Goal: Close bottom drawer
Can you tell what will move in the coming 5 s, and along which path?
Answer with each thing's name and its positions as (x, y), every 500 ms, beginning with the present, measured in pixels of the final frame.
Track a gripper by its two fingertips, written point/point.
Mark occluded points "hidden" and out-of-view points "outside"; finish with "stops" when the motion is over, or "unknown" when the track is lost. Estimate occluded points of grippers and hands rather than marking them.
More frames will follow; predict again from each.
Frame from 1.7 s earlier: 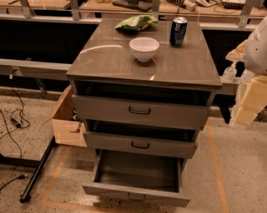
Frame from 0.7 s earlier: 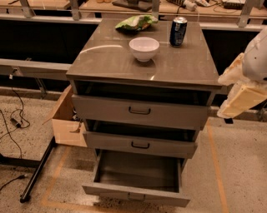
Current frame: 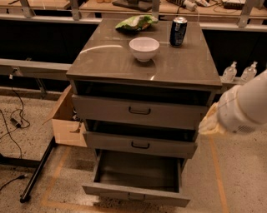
white robot gripper with yellow fingers: (199, 130)/(201, 132) (188, 134)/(190, 137) (178, 138)/(178, 141) (167, 143)/(167, 147) (156, 152)/(156, 156) (145, 161)/(145, 165) (139, 162)/(139, 166) (136, 161)/(135, 165) (133, 164)/(133, 167) (131, 166)/(131, 170) (128, 169)/(128, 173)

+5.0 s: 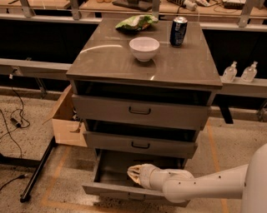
grey drawer with black handle: (137, 178) (137, 178) (137, 178) (137, 178) (137, 178) (137, 178) (137, 178) (137, 178) (137, 178) (137, 176) (138, 172)
white robot gripper with yellow fingers: (128, 169)/(128, 173) (128, 174)/(128, 178) (127, 183)/(127, 187) (126, 191)/(126, 194) (126, 191)/(126, 195) (123, 193)/(122, 197) (118, 196)/(117, 199) (115, 196)/(115, 199) (116, 194)/(115, 197) (116, 191)/(115, 194) (115, 184)/(114, 187)

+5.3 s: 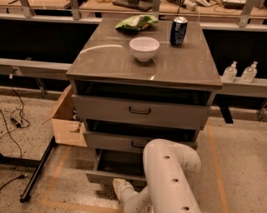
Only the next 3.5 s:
grey drawer with black handle: (138, 168) (138, 164) (138, 161) (139, 159) (139, 158) stops
white robot gripper with yellow fingers: (115, 180)/(113, 182) (116, 174)/(115, 177) (117, 169)/(116, 172) (117, 165)/(116, 168) (117, 163)/(115, 165) (116, 161)/(115, 163) (116, 161)/(114, 163) (118, 169)/(117, 172)

